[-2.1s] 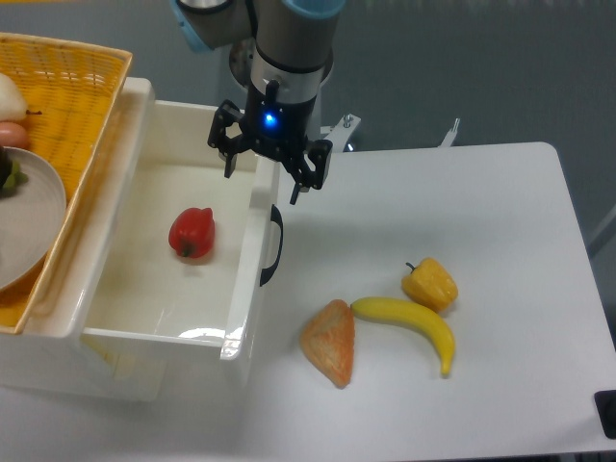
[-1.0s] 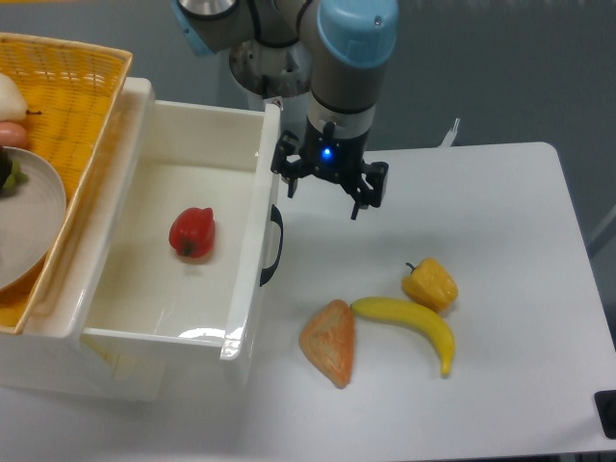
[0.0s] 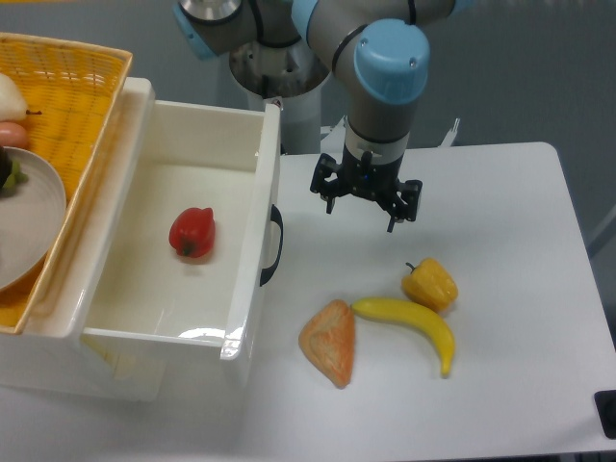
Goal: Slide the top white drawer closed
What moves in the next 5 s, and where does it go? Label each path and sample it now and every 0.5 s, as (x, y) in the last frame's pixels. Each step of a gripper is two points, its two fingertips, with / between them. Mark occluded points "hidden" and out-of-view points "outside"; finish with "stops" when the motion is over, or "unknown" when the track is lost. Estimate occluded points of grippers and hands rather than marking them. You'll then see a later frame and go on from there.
white drawer with black handle: (181, 234) (181, 234) (181, 234) (181, 234) (181, 234) (181, 234) (181, 234) (174, 235) (159, 236) (145, 235) (132, 231)
red bell pepper: (192, 232) (192, 232) (192, 232) (192, 232) (192, 232) (192, 232) (192, 232) (187, 233) (174, 233) (160, 231) (148, 228)
gripper: (388, 226)/(332, 209) (395, 240)/(340, 227) (386, 262)/(333, 249) (370, 273)/(319, 261) (361, 280)/(311, 268) (347, 281)/(297, 269) (342, 282)/(292, 269) (334, 281)/(284, 268) (321, 282)/(271, 268) (307, 284)/(257, 268) (297, 280)/(246, 263)

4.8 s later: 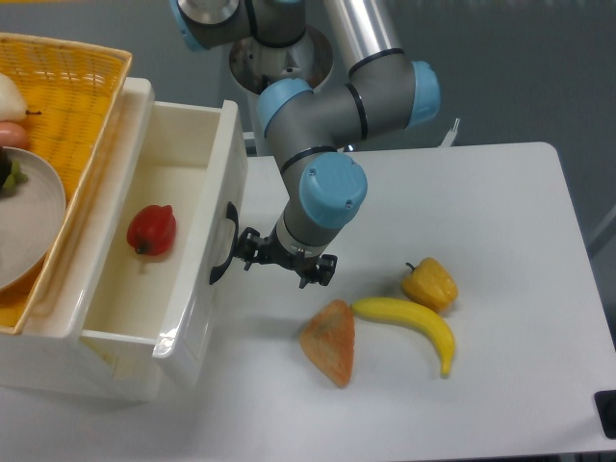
white drawer with black handle: (136, 232) (124, 230) (113, 228) (104, 227) (93, 225) (81, 224) (74, 223) stops
red bell pepper: (152, 229) (141, 227) (131, 226) (122, 225) (112, 223) hidden hidden hidden hidden hidden hidden
gripper: (300, 281)/(249, 265) (289, 278)/(238, 261) (280, 277)/(229, 259) (271, 277)/(220, 258) (264, 278)/(213, 258) (251, 279)/(201, 257) (243, 280)/(193, 257) (242, 281)/(192, 258) (240, 280)/(190, 257) (267, 285)/(215, 263) (324, 276)/(273, 255)

